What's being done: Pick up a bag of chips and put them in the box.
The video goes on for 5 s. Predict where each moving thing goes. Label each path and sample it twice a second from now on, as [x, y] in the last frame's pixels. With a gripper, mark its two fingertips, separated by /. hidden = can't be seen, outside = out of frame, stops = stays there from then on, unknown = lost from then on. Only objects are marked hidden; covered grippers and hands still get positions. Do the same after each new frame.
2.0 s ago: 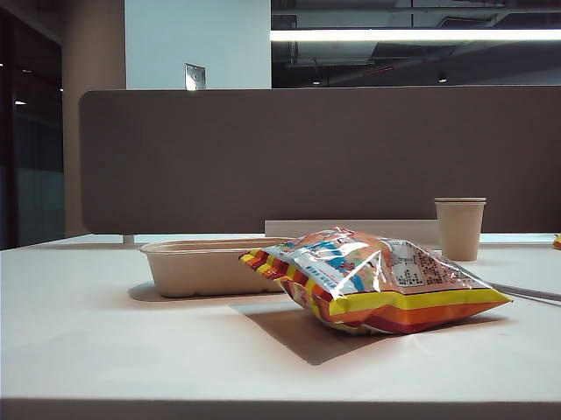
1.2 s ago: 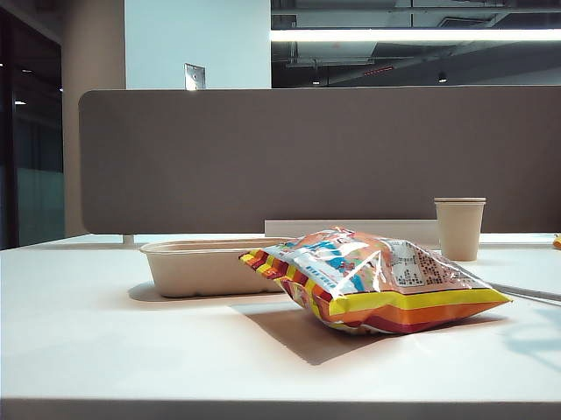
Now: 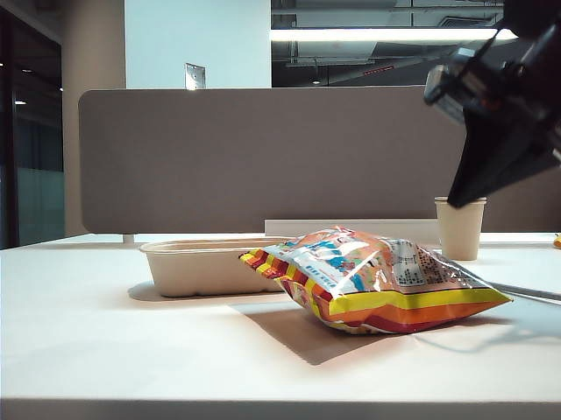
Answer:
colorful bag of chips: [371, 282] [371, 282] [371, 282] [371, 282] [369, 282] [367, 282] [369, 280] [368, 277] [353, 272] [345, 257] [336, 236]
robot's right gripper: [434, 196]/[434, 196] [424, 234]/[440, 245] [406, 212]/[455, 259] [395, 236]/[440, 292] [391, 230]/[432, 289] [387, 244]/[428, 304] [389, 264]/[420, 307] [395, 272]/[410, 294] [383, 236]/[391, 258] [384, 202]/[385, 213] [382, 193]/[382, 197]

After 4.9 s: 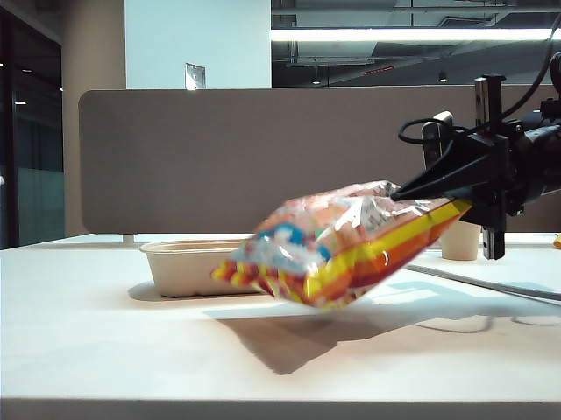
colorful bag of chips: [337, 242] [333, 218] [306, 189] [262, 177] [241, 182] [231, 196] [226, 204] [220, 214] [216, 223] stops
beige paper box: [226, 267] [226, 267] [226, 267] [226, 267] [226, 267] [226, 267] [226, 267] [222, 267] [215, 268] stops
robot's left gripper: outside outside outside outside outside outside [2, 103]/[2, 103] [87, 102]/[87, 102] [90, 101]/[90, 101] stops
robot's right gripper: [382, 194]/[382, 200] [379, 175]/[379, 177] [351, 148]/[351, 150] [285, 119]/[285, 120] [262, 154]/[263, 156] [262, 158]/[262, 160] [253, 168]/[253, 169] [255, 184]/[255, 185] [255, 208]/[255, 209] [254, 201]/[264, 221] [288, 154]/[299, 180]

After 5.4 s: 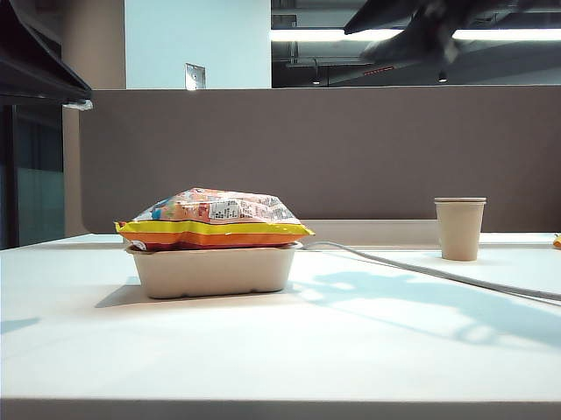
robot's left gripper: [89, 97]/[92, 94] [63, 17]/[66, 13] outside outside outside outside outside outside outside outside outside
robot's right gripper: [333, 23]/[349, 46] outside outside outside outside [543, 8]/outside [532, 39]/[544, 45] [536, 105]/[547, 108] [538, 137]/[549, 138] [547, 194]/[557, 194] outside

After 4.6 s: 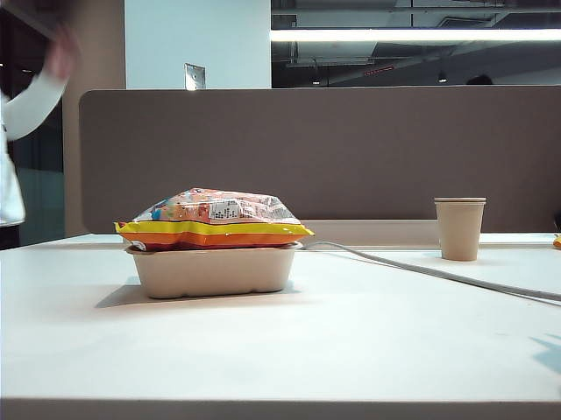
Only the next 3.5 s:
robot's right gripper: [553, 210]/outside outside outside outside outside outside outside outside

